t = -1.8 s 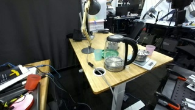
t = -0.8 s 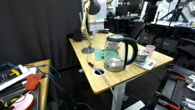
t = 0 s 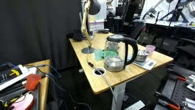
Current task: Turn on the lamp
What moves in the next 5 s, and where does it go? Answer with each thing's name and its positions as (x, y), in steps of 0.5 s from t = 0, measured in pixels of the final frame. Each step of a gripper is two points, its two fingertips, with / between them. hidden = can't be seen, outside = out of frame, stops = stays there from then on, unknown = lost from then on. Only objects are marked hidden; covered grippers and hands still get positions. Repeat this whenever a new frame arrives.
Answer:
gripper: (122, 22)/(123, 29) (105, 31)/(104, 39) (105, 31)/(104, 39) (98, 35)/(97, 44) (90, 46)/(87, 54) (88, 48)/(85, 55) (90, 50)/(87, 57) (89, 55)/(86, 61) (89, 57)/(87, 59) (91, 61)/(91, 61) (91, 62)/(91, 62)

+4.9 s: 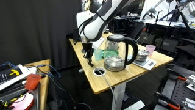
gripper: (91, 62)/(90, 62) (90, 63)/(90, 63) (87, 61)/(87, 61) (88, 62)/(88, 62) (90, 62)/(90, 62) (89, 59)/(87, 62) (87, 59)/(86, 62) (86, 58)/(86, 58) (88, 61)/(88, 61) (89, 62)/(89, 62) (90, 62)/(89, 62)

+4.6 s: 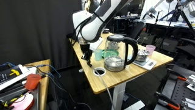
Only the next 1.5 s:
gripper: (89, 62)/(89, 63) (89, 62)/(89, 62) (86, 62)/(86, 62) (81, 52)/(81, 52)

